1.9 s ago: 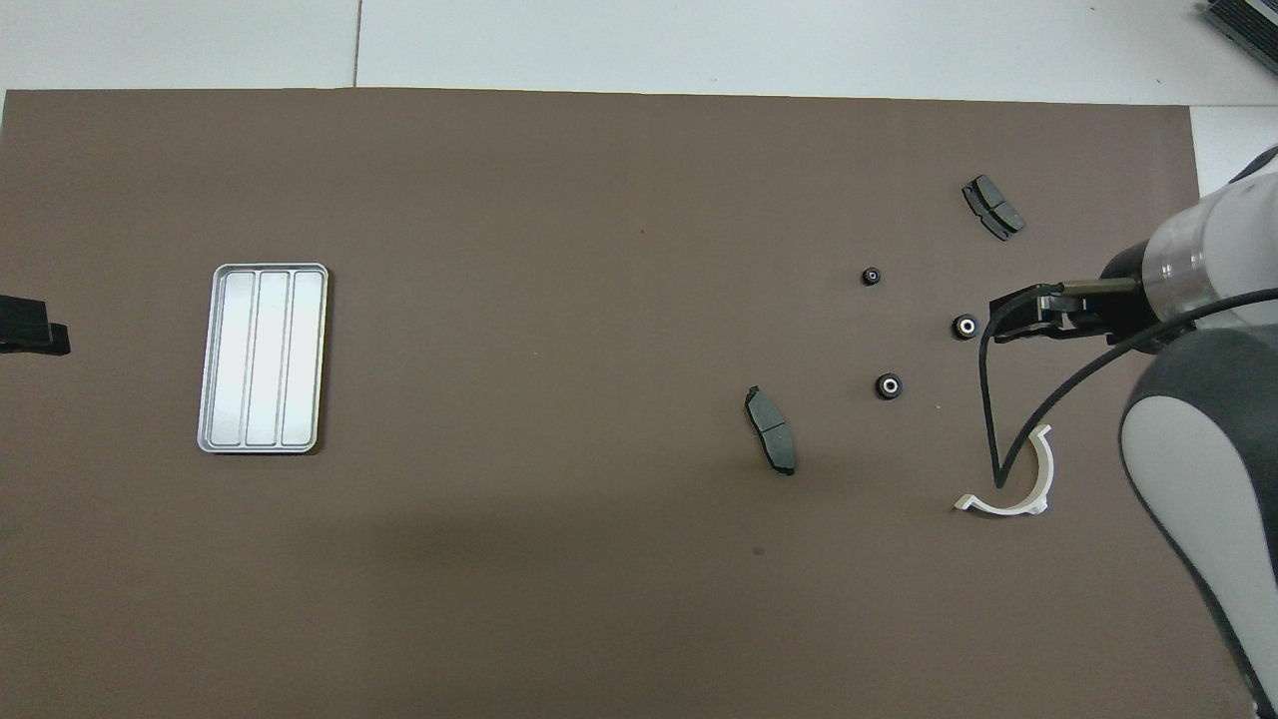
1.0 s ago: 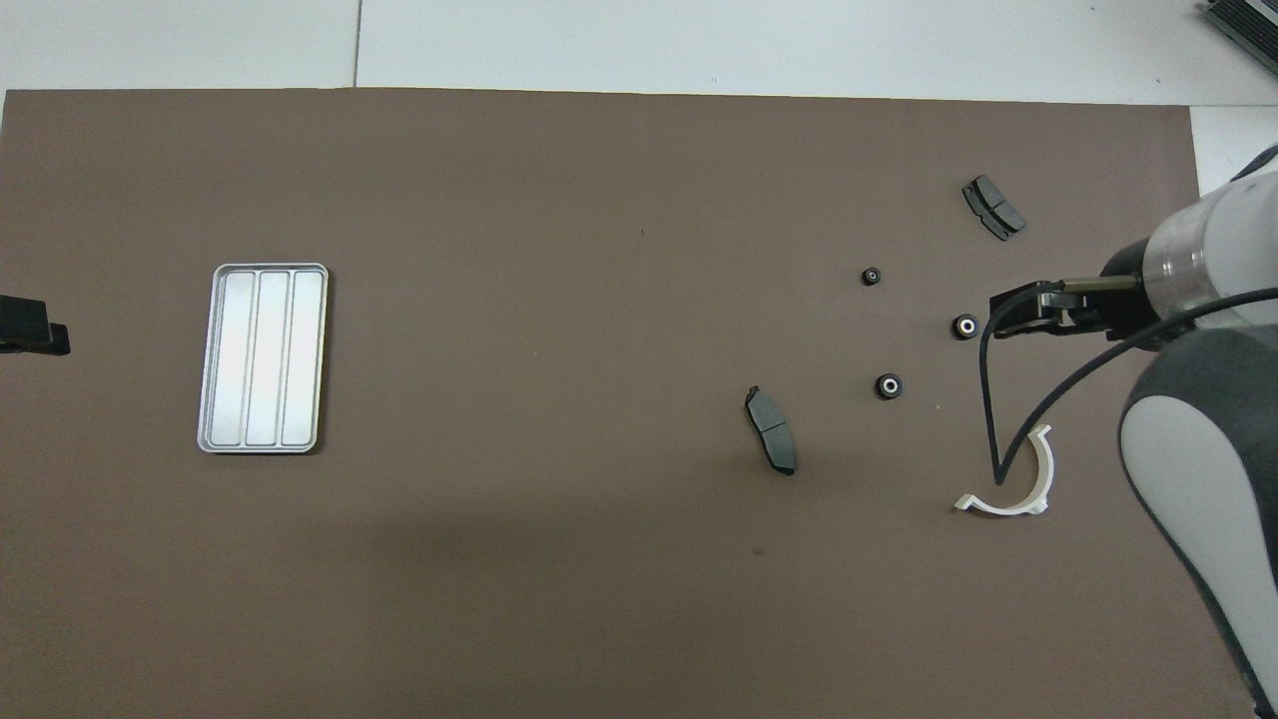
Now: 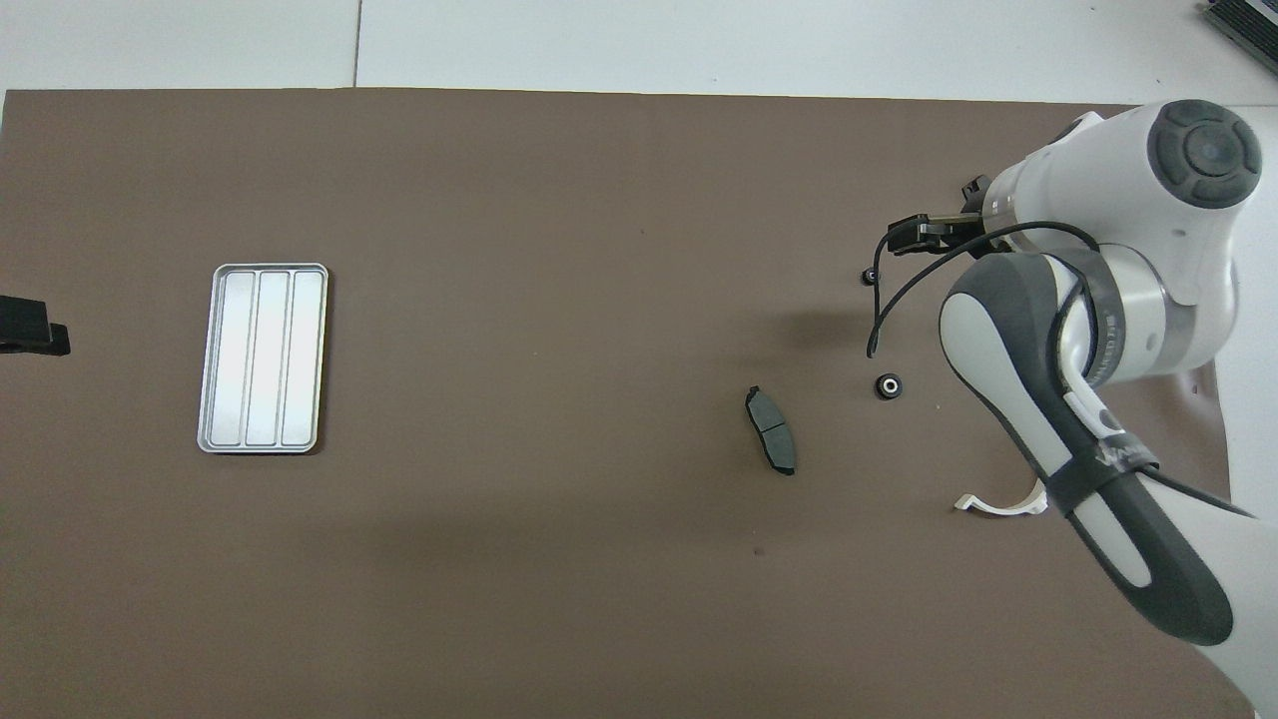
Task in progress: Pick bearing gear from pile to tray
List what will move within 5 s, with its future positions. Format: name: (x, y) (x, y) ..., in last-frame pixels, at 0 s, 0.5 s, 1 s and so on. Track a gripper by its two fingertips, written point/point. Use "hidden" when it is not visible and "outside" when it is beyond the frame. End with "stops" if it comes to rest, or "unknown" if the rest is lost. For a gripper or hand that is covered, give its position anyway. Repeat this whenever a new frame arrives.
small black bearing gear: (871, 276) (871, 276) hidden hidden hidden hidden hidden hidden hidden hidden (597, 364)
robot's left gripper: (48, 339)/outside (48, 339)/outside (53, 339)/outside (59, 337)/outside (78, 334)/outside (127, 314)/(9, 329) (249, 281)/(140, 294) (304, 285)/(199, 292) (445, 304)/(354, 315) (468, 297)/(379, 312) (482, 280)/(397, 299)
robot's right gripper: (950, 246)/(878, 245) (919, 257)/(853, 256) (891, 265)/(844, 266) (880, 266)/(861, 266) (877, 273)/(861, 274) (790, 259)/(773, 258) (685, 287)/(668, 285) (629, 319)/(612, 317) (605, 348)/(589, 347) (628, 348)/(568, 344) (714, 310)/(643, 305)

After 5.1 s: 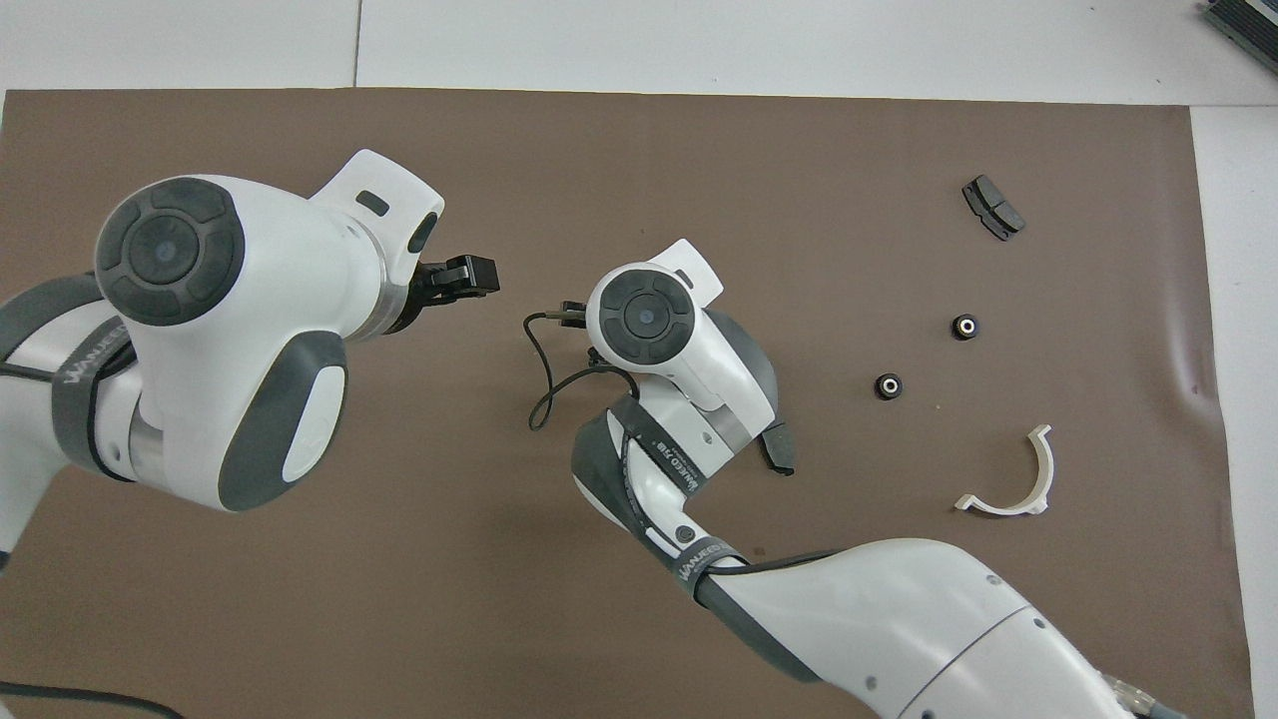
robot's left gripper: (495, 281)/(411, 300) (558, 309)/(480, 324) (589, 323)/(517, 335) (599, 341)/(543, 349) (616, 356)/(564, 362) (612, 360)/(575, 364) (608, 362)/(581, 365) (602, 362)/(585, 364) (543, 306)/(525, 310) (353, 290)/(334, 291) (263, 335)/(244, 333)
robot's right gripper: (754, 310)/(682, 308) (872, 334)/(800, 341) (921, 359)/(852, 370) (931, 370)/(866, 381) (919, 378)/(869, 386) (899, 380)/(874, 384) (879, 352)/(854, 355) (864, 314)/(837, 317) (801, 301)/(774, 302) (673, 327)/(647, 326) (616, 350)/(590, 349)

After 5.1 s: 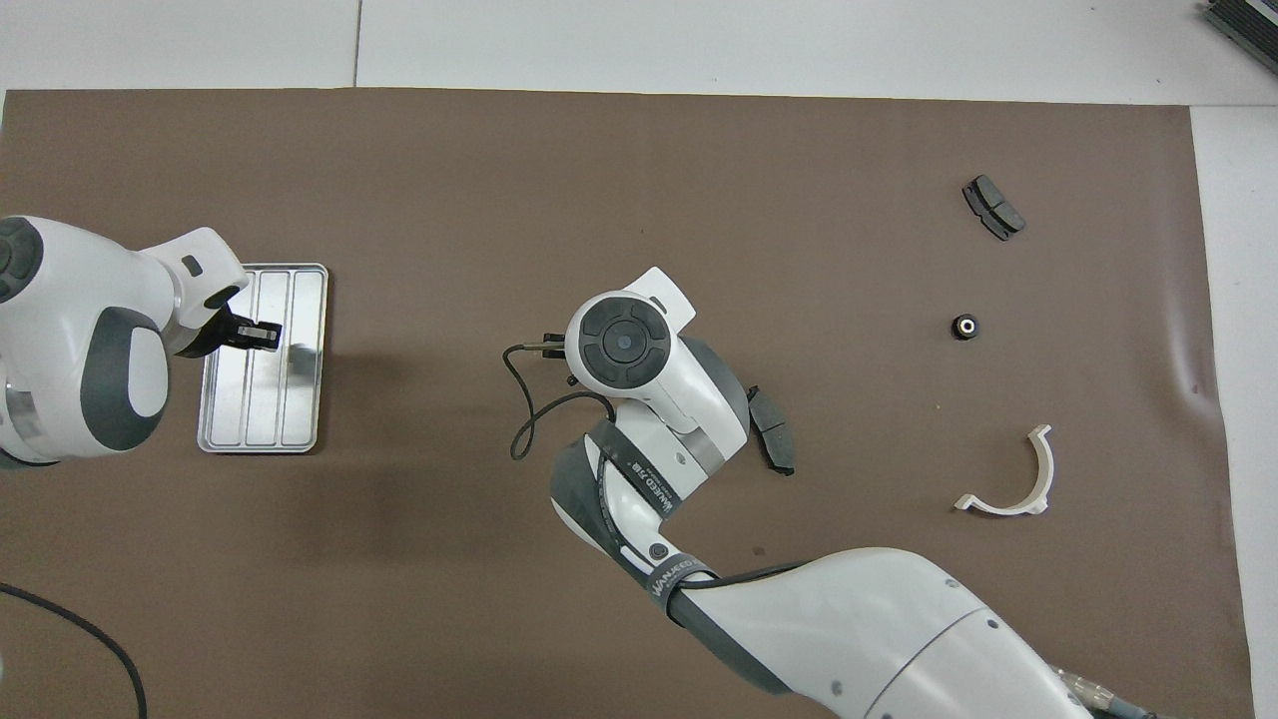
black bearing gear with silver centre: hidden hidden (599, 355) (599, 355) (599, 355) hidden hidden hidden (323, 321) (238, 386) (242, 395)
robot's left gripper: (266, 340)/(248, 337) (296, 341)/(241, 333) (445, 319)/(390, 322) (584, 354)/(532, 360) (611, 337)/(564, 342) (614, 345)/(574, 348) (608, 349)/(583, 351) (549, 304)/(522, 307) (325, 314)/(297, 312) (244, 383)/(219, 376) (263, 374)/(197, 358)
robot's right gripper: (614, 351)/(589, 350) (638, 340)/(572, 336) (762, 271)/(690, 269) (889, 274)/(819, 280) (989, 297)/(921, 307) (1004, 312)/(942, 322) (984, 320)/(946, 326) (971, 314)/(947, 318) (848, 290)/(823, 291) (712, 299)/(686, 298) (628, 337)/(602, 338)

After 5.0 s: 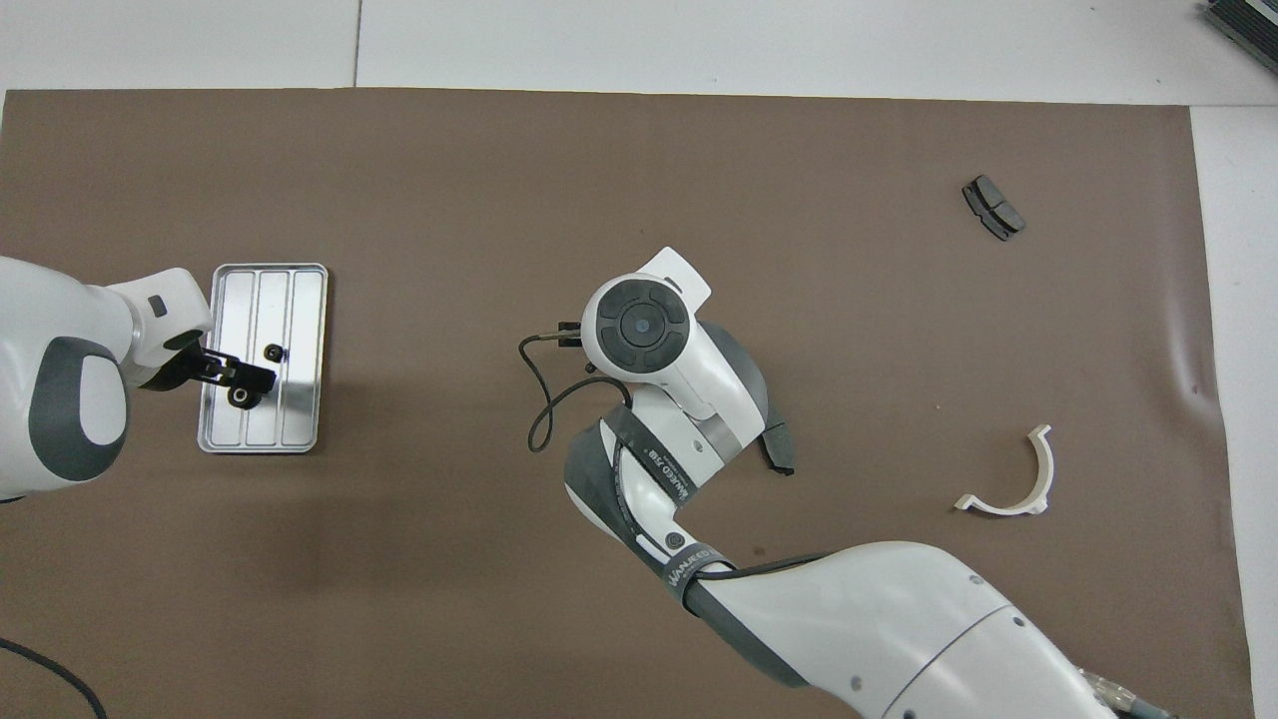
robot's left gripper: (262, 377)/(196, 360) (414, 320)/(345, 322) (525, 283)/(460, 301) (607, 293)/(550, 309) (635, 322)/(586, 334) (630, 345)/(587, 354) (628, 352)/(593, 358) (616, 349)/(591, 353) (444, 272)/(416, 277) (269, 322)/(242, 318) (276, 314)/(250, 310)
robot's right gripper: (629, 337)/(603, 337) (625, 345)/(597, 347) (683, 311)/(621, 309) (832, 272)/(756, 267) (955, 261)/(871, 254) (1079, 254)/(984, 248) (1138, 292)/(1038, 285) (1150, 325)/(1047, 317) (1153, 322)/(1050, 311) (1168, 328)/(1062, 317) (1166, 328)/(1059, 318)

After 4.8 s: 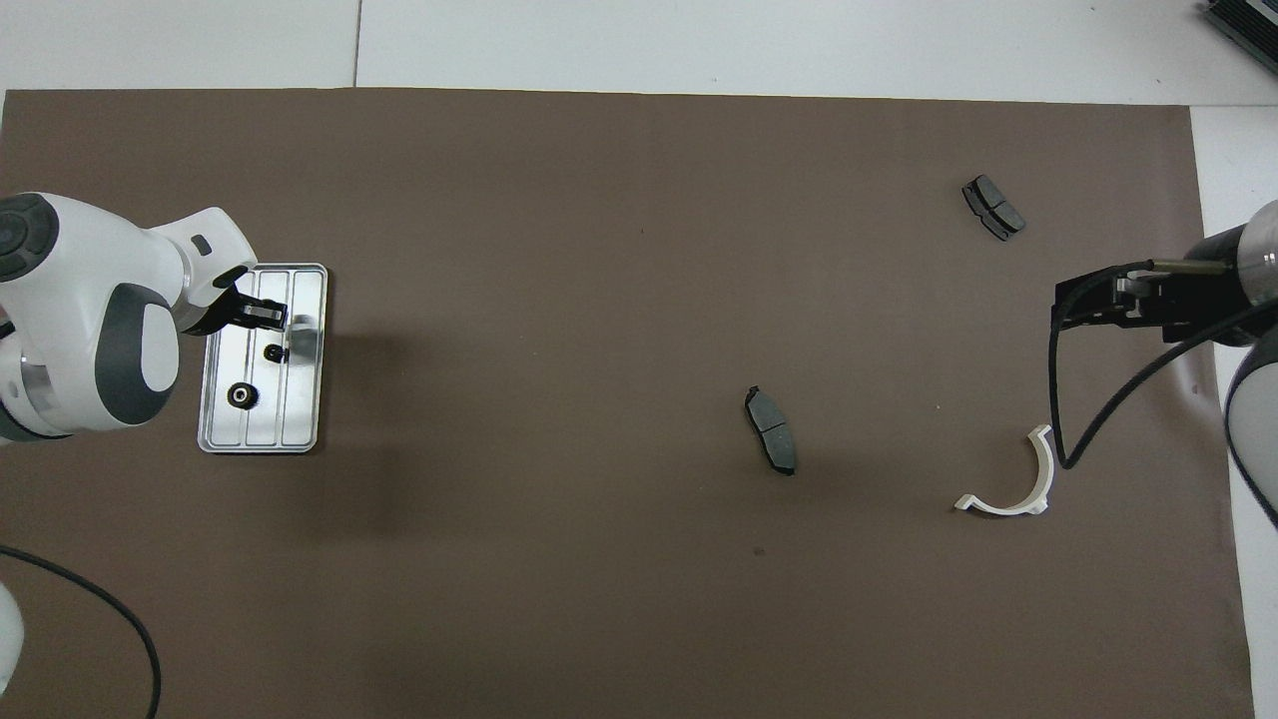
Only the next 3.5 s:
robot's left gripper: (274, 320)/(248, 316) (292, 309)/(266, 305) (306, 298)/(233, 290) (212, 276)/(122, 267) (124, 293)/(14, 279) (104, 294)/outside stops

